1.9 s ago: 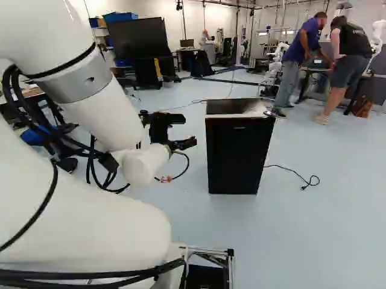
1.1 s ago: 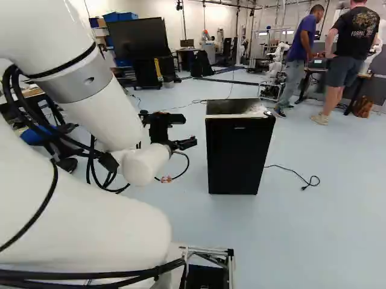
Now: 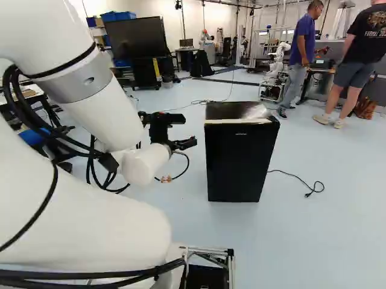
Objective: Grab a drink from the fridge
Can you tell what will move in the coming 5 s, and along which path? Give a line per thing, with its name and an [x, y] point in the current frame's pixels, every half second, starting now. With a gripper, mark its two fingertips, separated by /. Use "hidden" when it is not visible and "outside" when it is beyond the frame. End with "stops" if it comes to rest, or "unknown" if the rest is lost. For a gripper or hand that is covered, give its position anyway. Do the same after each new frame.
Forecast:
black gripper with orange fingertips: [169, 125]/[195, 137] [169, 125]/[195, 137] [168, 124]/[194, 136] [166, 121]/[192, 133] [165, 123]/[192, 132] [172, 128]/[197, 135] [180, 129]/[203, 137] [185, 131]/[206, 138] [188, 130]/[207, 138] [191, 126]/[208, 136] [193, 126]/[210, 136]

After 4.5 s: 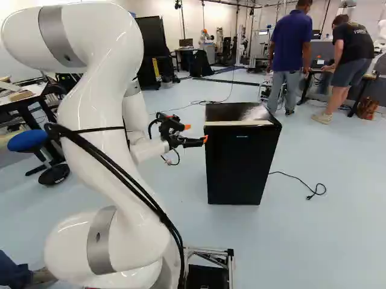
black gripper with orange fingertips: [191, 126]/[208, 136] [193, 126]/[210, 136] [196, 126]/[211, 136] [199, 125]/[214, 135] [202, 126]/[216, 136] [203, 126]/[217, 137] [204, 127]/[218, 138] [205, 128]/[219, 140] [202, 130]/[217, 141] [198, 132]/[213, 142] [194, 133]/[210, 143]

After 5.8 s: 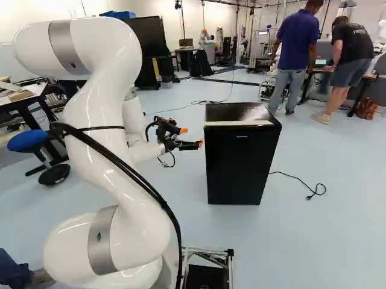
black mini fridge door: [239, 165] [239, 165] [239, 165] [239, 165] [239, 165] [239, 165] [239, 165] [240, 167] [241, 170] [242, 172] [243, 174]
black gripper with orange fingertips: [188, 130]/[203, 140] [189, 128]/[203, 139] [192, 127]/[206, 139] [197, 127]/[208, 140] [201, 127]/[211, 141] [203, 127]/[213, 141] [205, 127]/[215, 142] [206, 130]/[216, 145] [208, 135]/[219, 150] [213, 139]/[225, 156] [218, 143]/[232, 162]

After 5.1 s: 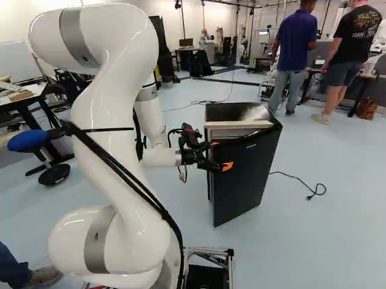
black mini fridge door: [243, 175] [248, 179] [254, 183] [260, 186] [268, 190] [279, 192] [288, 192] [294, 192] stops
black gripper with orange fingertips: [219, 143]/[233, 163] [233, 150]/[244, 173] [247, 157]/[254, 183] [262, 165]/[267, 194] [277, 173]/[280, 205] [295, 173]/[293, 206] [311, 174]/[307, 206] [319, 175]/[314, 208] [312, 170]/[313, 203] [294, 162]/[305, 192] [276, 153]/[294, 178]

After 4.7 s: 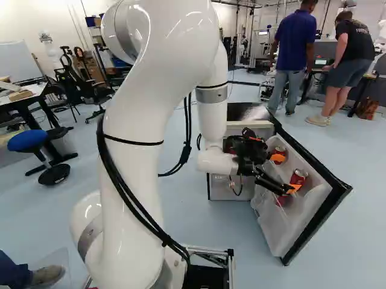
black gripper with orange fingertips: [286, 159]/[301, 187] [269, 148]/[290, 172] [251, 137]/[278, 159] [240, 134]/[263, 155] [224, 141]/[251, 153] [214, 147]/[243, 153] [213, 150]/[242, 154] [215, 153]/[242, 154] [214, 155]/[241, 157] [214, 159]/[239, 161] [217, 159]/[241, 159]

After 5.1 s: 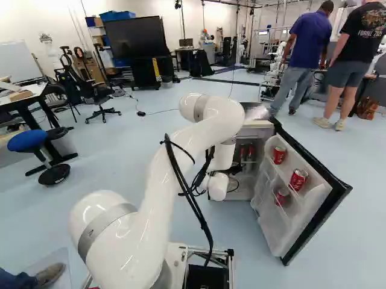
black gripper with orange fingertips: [217, 158]/[242, 158] [219, 154]/[243, 154] [220, 150]/[243, 149] [221, 150]/[243, 148] [222, 150]/[244, 149] [222, 150]/[244, 149] [223, 150]/[243, 150] [225, 151]/[241, 151] [227, 152]/[238, 152] [228, 153]/[240, 153] [229, 155]/[241, 155]

